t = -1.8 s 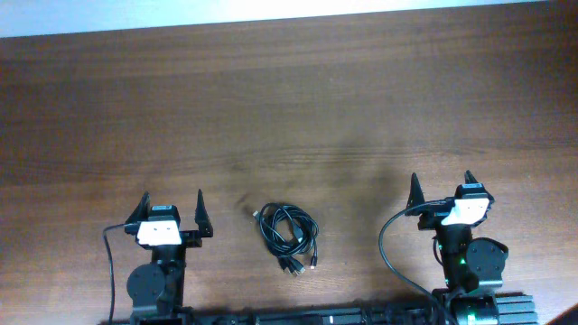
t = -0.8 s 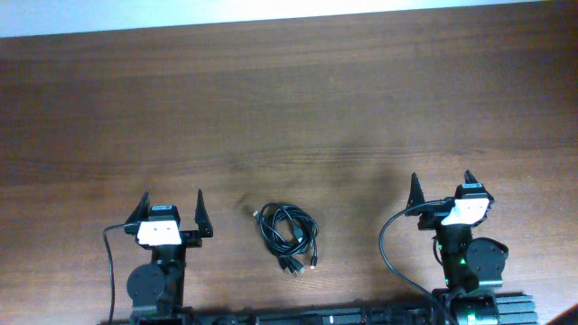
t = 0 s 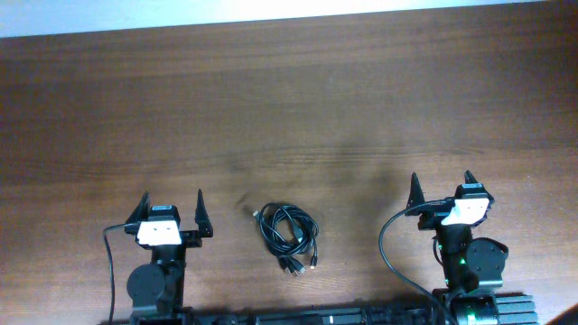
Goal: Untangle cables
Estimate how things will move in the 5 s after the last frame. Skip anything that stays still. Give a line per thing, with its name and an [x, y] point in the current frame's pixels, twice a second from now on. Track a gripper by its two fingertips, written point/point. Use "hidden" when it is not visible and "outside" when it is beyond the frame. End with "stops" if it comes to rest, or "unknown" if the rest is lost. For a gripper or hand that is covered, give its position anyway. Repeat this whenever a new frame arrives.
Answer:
tangled black cable bundle: [288, 235] [288, 235] [288, 235] [288, 235] [288, 235] [288, 235] [288, 235] [288, 235] [288, 235] [288, 235] [294, 212]
robot's left gripper: [149, 193]/[198, 191] [149, 193]/[198, 191] [149, 193]/[198, 191] [149, 193]/[198, 191] [148, 186]/[200, 188] [154, 138]/[205, 145] [226, 124]/[259, 155] [259, 152]/[282, 187] [267, 188]/[278, 222] [270, 197]/[280, 229] [276, 166]/[290, 198]

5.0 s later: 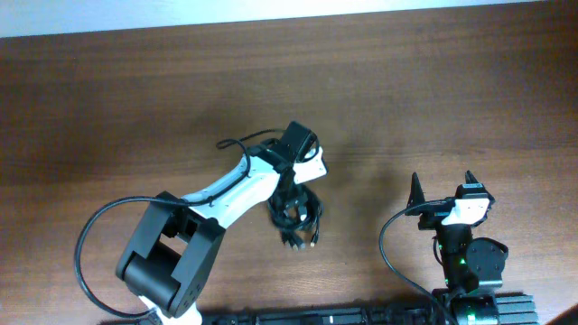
tangled black cable bundle: [294, 212] [300, 185] [295, 172] [285, 106] [286, 65] [304, 70] [334, 88] [357, 96] [371, 97] [375, 93] [367, 85]
robot's left gripper: [276, 166]/[290, 198] [285, 153]/[294, 169] [281, 147]/[281, 148] [244, 67]/[245, 68] [265, 42]/[266, 42] [294, 44]/[295, 45] [341, 67]/[341, 68] [359, 72]/[359, 73] [363, 73]/[364, 74] [365, 79]/[366, 79] [347, 68]/[347, 68]
robot's right gripper: [416, 174]/[464, 173] [416, 174]/[464, 173] [416, 174]/[464, 173] [416, 174]/[465, 173] [417, 168]/[467, 164] [424, 161]/[477, 154] [388, 118]/[431, 94] [378, 124]/[414, 94] [392, 105]/[437, 85] [417, 91]/[470, 82] [406, 104]/[457, 89]

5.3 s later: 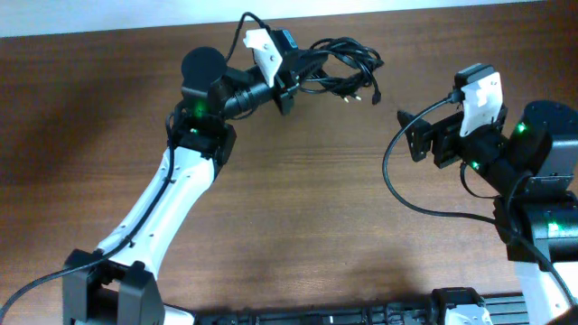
tangled black cable bundle: [342, 68] [352, 89] [360, 97] [363, 103] [366, 105] [362, 93] [352, 66] [365, 85] [381, 92] stops
robot's left gripper: [325, 55]/[325, 55] [339, 74]/[339, 74] [345, 86]/[345, 86] [343, 77]/[343, 77] [348, 83]/[348, 83] [347, 72]/[347, 72] [341, 49]/[341, 49] [346, 59]/[346, 59] [370, 80]/[370, 80] [288, 3]/[322, 49] [336, 69]/[333, 132]
robot's right gripper: [401, 112]/[451, 89] [390, 99]/[436, 70] [385, 106]/[402, 87] [391, 98]/[391, 98] [395, 100]/[395, 100] [397, 103]/[397, 103] [396, 115]/[400, 111] [380, 116]/[422, 74] [394, 94]/[395, 92] [400, 91]/[401, 90] [396, 94]/[397, 93]

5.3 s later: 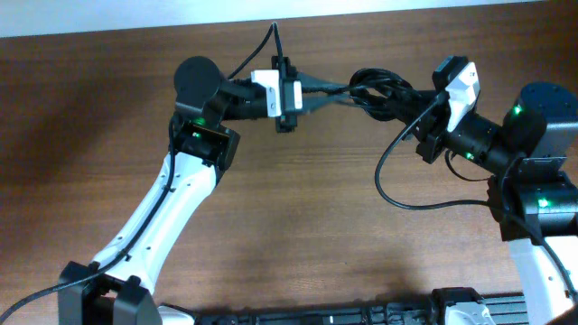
tangled black cable bundle: [383, 95] [384, 87] [385, 80] [386, 75] [381, 80] [376, 86] [364, 81] [351, 74] [358, 79] [375, 90] [364, 79]
robot's left gripper: [348, 87]/[348, 94] [323, 30]/[323, 30] [282, 34]/[324, 50] [309, 30]/[337, 87] [364, 59]/[377, 122] [366, 77]/[366, 78] [304, 38]/[305, 38] [329, 48]/[330, 49] [345, 58]/[345, 59] [363, 78]/[364, 78] [343, 68]/[343, 69]
robot's right gripper: [392, 96]/[393, 96] [396, 93]/[397, 93] [402, 74]/[403, 73] [394, 84]/[395, 83] [377, 101]/[378, 100] [373, 104]/[380, 95] [392, 88]/[437, 63] [381, 94]/[424, 65] [381, 87]/[425, 54] [399, 72]/[445, 54] [396, 73]/[443, 56]

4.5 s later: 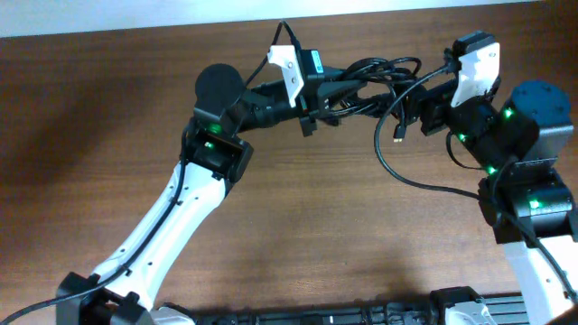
tangled black cable bundle: [375, 90] [364, 79] [352, 76] [351, 85] [358, 102] [341, 88] [336, 84] [348, 97] [350, 90] [349, 79] [349, 75]
robot's left gripper: [363, 78]/[364, 78] [343, 68]/[343, 69] [324, 53]/[324, 54] [340, 73]/[340, 74] [349, 93]/[349, 94] [310, 76]/[310, 77] [306, 80]/[306, 81] [333, 96]/[333, 97] [331, 77]/[331, 77] [325, 57]/[325, 57] [329, 64]/[329, 65]
robot's right gripper: [399, 72]/[445, 54] [396, 73]/[443, 56] [389, 78]/[431, 57] [388, 67]/[432, 42] [398, 60]/[442, 37] [441, 44]/[502, 36] outside outside [405, 68]/[462, 52] [402, 62]/[432, 83] [377, 59]/[384, 68]

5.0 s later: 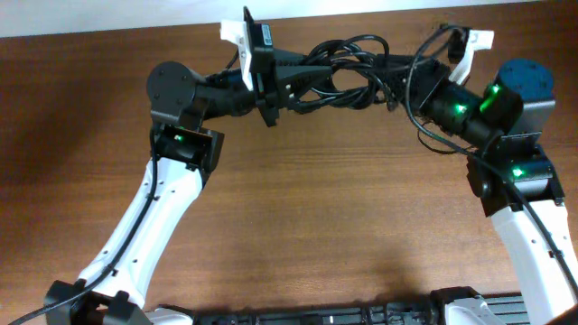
tangled black cable bundle: [349, 75] [353, 100] [357, 125] [344, 74] [336, 45] [350, 84] [353, 89] [362, 70] [360, 68] [358, 69] [364, 66]
robot's left gripper: [329, 64]/[329, 65] [330, 77]/[331, 78] [332, 116]/[332, 117] [321, 45]/[321, 46] [312, 34]/[313, 34] [328, 65]/[328, 66] [338, 65]/[338, 66] [310, 29]/[331, 82] [320, 44]/[330, 67] [319, 50]/[319, 50] [250, 10]/[269, 60]
robot's right gripper: [377, 59]/[384, 68] [381, 43]/[381, 43] [424, 30]/[431, 42] [392, 98]/[411, 120] [384, 105]/[391, 85] [413, 39]/[439, 39] [355, 89]/[380, 52] [375, 56]/[376, 55] [373, 54]/[373, 54] [377, 57]/[378, 56] [388, 55]/[389, 54]

